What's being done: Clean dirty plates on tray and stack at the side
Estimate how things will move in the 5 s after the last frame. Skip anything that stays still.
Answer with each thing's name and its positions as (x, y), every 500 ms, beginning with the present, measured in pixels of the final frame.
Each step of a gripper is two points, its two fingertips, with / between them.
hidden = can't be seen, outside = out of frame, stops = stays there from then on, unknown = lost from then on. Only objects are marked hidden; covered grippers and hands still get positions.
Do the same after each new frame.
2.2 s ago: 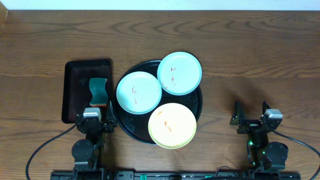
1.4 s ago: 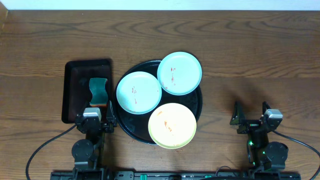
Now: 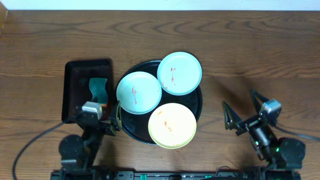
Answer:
robot's left gripper: (98, 98)/(119, 101) (101, 94)/(121, 95) (103, 91)/(122, 90) (99, 90)/(119, 88) (84, 91)/(104, 85) (82, 91)/(102, 85) (81, 89)/(99, 83) (86, 91)/(102, 87) (94, 96)/(105, 93) (95, 92)/(106, 89) (100, 91)/(101, 91)
robot's right gripper: (223, 101)/(247, 89) (207, 83)/(223, 74) (174, 81)/(194, 72) (165, 74)/(179, 72) (159, 88)/(170, 88) (158, 95)/(164, 95) (160, 92)/(160, 92) stops

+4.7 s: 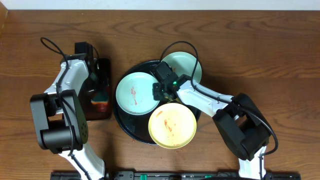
light green plate: (179, 73) (179, 73) (179, 73) (179, 73) (179, 73) (179, 73) (179, 73) (181, 73) (181, 73) (179, 72) (185, 76)
green and yellow sponge: (99, 91) (97, 86) (109, 83) (130, 88) (137, 93) (137, 94) (131, 92) (140, 88) (138, 86) (141, 94) (146, 87)
robot's left gripper: (99, 89)/(101, 89) (97, 88)/(99, 88) (110, 79)/(111, 79) (129, 86)/(130, 85) (139, 94)/(140, 93) (136, 93)/(137, 93) (127, 93)/(129, 93) (146, 90)/(147, 90) (131, 86)/(132, 86) (142, 94)/(143, 94) (144, 84)/(146, 84)

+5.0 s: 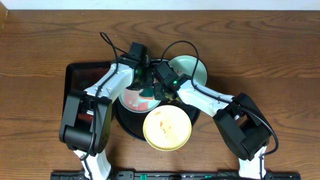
light green plate: (140, 93) (139, 93) (139, 94) (141, 91) (145, 86) (148, 79) (145, 67) (152, 66) (148, 82) (198, 69) (242, 75)
green and yellow sponge: (146, 87) (146, 89) (143, 88) (133, 83) (117, 78) (103, 75) stops
robot's left gripper: (144, 84)/(146, 84) (138, 89)/(139, 89) (141, 85)/(143, 85) (129, 77)/(130, 76) (106, 69)/(107, 69) (94, 71)/(96, 71) stops
robot's right gripper: (160, 92)/(163, 92) (160, 92)/(163, 92) (160, 92)/(163, 92) (160, 92)/(160, 92) (164, 90)/(164, 90) (167, 70)/(167, 70) (155, 66)/(155, 66) (162, 63)/(162, 63) (160, 79)/(160, 79) (224, 64)/(224, 64) (275, 81)/(275, 81)

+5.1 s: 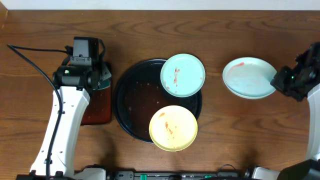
light green plate: (250, 78) (246, 91) (242, 96) (239, 102) (236, 100) stops
yellow plate: (173, 128) (173, 128) (173, 128) (173, 128) (173, 128) (173, 128) (171, 128) (161, 117) (152, 115) (149, 113) (149, 111)
green and yellow sponge: (103, 76) (103, 77) (103, 77) (103, 78) (103, 78) (106, 79) (108, 82) (109, 82) (121, 92) (136, 104) (146, 109)
robot's left gripper: (94, 73)/(96, 73) (95, 74)/(96, 73) (95, 74)/(96, 73) (95, 75)/(96, 74) (96, 75)/(97, 74) (100, 76)/(102, 76) (104, 80)/(105, 79) (104, 80)/(105, 80) (116, 87)/(118, 86) (138, 104)/(140, 103) (147, 112)/(148, 112)
robot's right gripper: (276, 85)/(276, 85) (271, 97)/(271, 97) (267, 103)/(267, 103) (262, 109)/(262, 109) (248, 100)/(255, 105) (207, 96)/(215, 98) (191, 119)/(193, 120) (181, 111)/(181, 111) (170, 110)/(172, 110) stops

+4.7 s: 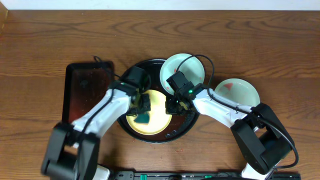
yellow plate: (149, 112) (148, 111) (148, 110) (147, 109) (147, 109) (147, 109) (149, 109) (161, 105) (177, 91) (177, 82) (184, 84)
green and yellow sponge: (142, 110) (149, 109) (142, 107) (139, 104) (142, 102) (140, 102) (136, 77) (118, 78) stops
robot's left gripper: (141, 110)/(143, 110) (155, 111)/(156, 111) (137, 102)/(138, 102) (141, 110)/(143, 109) (137, 99)/(139, 98) (144, 108)/(146, 108) (129, 70)/(130, 70) (115, 75)/(116, 75) stops
robot's right gripper: (170, 109)/(170, 109) (170, 109)/(170, 109) (170, 109)/(170, 109) (170, 109)/(170, 109) (170, 109)/(170, 109) (170, 109)/(170, 109) (170, 109)/(170, 109) (185, 98)/(185, 98) (197, 86)/(197, 86) (196, 81)/(196, 81) (195, 86)/(195, 86)

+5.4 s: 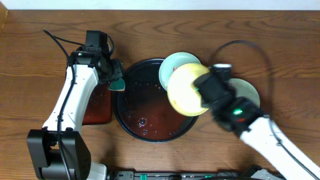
light green plate: (181, 73) (181, 73) (181, 73) (181, 73) (181, 73) (180, 73) (174, 76) (158, 95) (158, 98) stops
yellow plate: (192, 89) (239, 87) (235, 99) stops
green and yellow sponge: (117, 78) (117, 78) (117, 78) (117, 78) (117, 78) (117, 78) (117, 78) (118, 79) (123, 84) (133, 90) (144, 96)
robot's left gripper: (114, 75)/(115, 75) (114, 75)/(115, 75) (114, 75)/(115, 75) (114, 75)/(115, 75) (114, 75)/(115, 75) (114, 75)/(115, 75) (114, 75)/(115, 75) (114, 78)/(115, 77) (123, 82)/(124, 82) (130, 82)/(131, 82) (144, 88)/(145, 89)
robot's right gripper: (215, 88)/(215, 88) (263, 97)/(263, 97) (255, 102)/(261, 105) (228, 65)/(239, 68) (202, 58)/(212, 60) (196, 64)/(201, 64) (197, 70)/(197, 70) (176, 90)/(180, 89) (180, 97)/(183, 98) (179, 99)/(179, 99) (179, 99)/(179, 99)

